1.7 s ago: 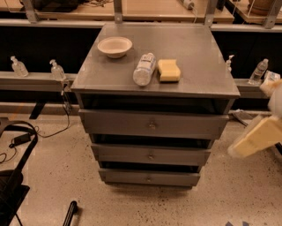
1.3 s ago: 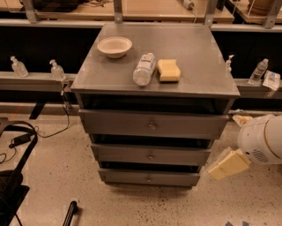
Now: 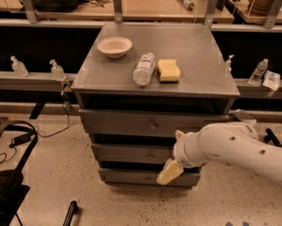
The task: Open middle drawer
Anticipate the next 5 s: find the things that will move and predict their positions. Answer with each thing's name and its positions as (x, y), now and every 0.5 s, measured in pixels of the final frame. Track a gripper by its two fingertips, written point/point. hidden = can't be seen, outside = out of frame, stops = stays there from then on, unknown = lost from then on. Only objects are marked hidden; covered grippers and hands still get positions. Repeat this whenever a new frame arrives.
robot gripper with yellow fingers: (177, 131)/(158, 182) (173, 126)/(151, 173) (174, 123)/(150, 166) (176, 119)/(152, 160) (179, 119)/(155, 159) (180, 120)/(157, 161) (178, 126)/(158, 170) (176, 135)/(159, 181) (176, 143)/(159, 188) (174, 148)/(160, 189) (170, 153)/(161, 187)

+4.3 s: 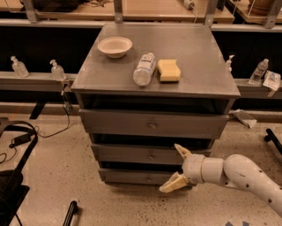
robot gripper with yellow fingers: (175, 144)/(160, 190) (171, 152)/(161, 188) (168, 155)/(160, 186) (167, 150)/(160, 180) (168, 144)/(161, 171) (169, 143)/(162, 167) (171, 141)/(164, 163) (171, 141)/(164, 164) (170, 142)/(164, 164) (169, 145)/(164, 165) (167, 153)/(163, 172)

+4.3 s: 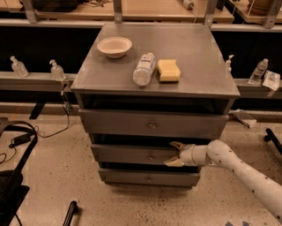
robot gripper with yellow fingers: (170, 143)/(164, 163) (168, 150)/(163, 170) (166, 157)/(162, 177) (164, 166)/(161, 189) (163, 175)/(160, 202) (159, 168)/(157, 191) (156, 160)/(155, 182) (155, 151)/(153, 175) (157, 149)/(155, 172) (162, 150)/(158, 171) (163, 151)/(160, 172)

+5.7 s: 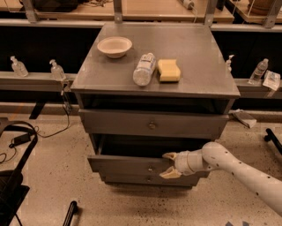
gray wooden drawer with round knob: (151, 157) (150, 160) (151, 162) (151, 162) (151, 162) (151, 162) (151, 162) (151, 162) (151, 162) (151, 164) (151, 167)
robot gripper with yellow fingers: (163, 156)/(160, 175) (161, 166)/(159, 183) (159, 177)/(159, 191) (160, 176)/(160, 189) (161, 166)/(159, 186) (160, 163)/(160, 170) (160, 159)/(160, 162) (159, 160)/(159, 163) (158, 162)/(158, 164) (156, 165)/(156, 167) (155, 169)/(155, 171)

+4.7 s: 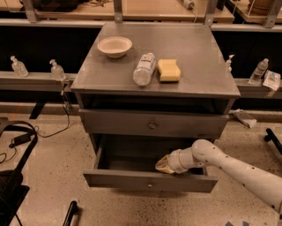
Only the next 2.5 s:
gray wooden drawer with round knob: (151, 165) (151, 168) (151, 170) stops
robot gripper with yellow fingers: (156, 166)/(156, 168) (154, 170)/(154, 173) (153, 175)/(153, 177) (153, 179)/(153, 181) (154, 181)/(154, 184) (160, 173)/(160, 175)

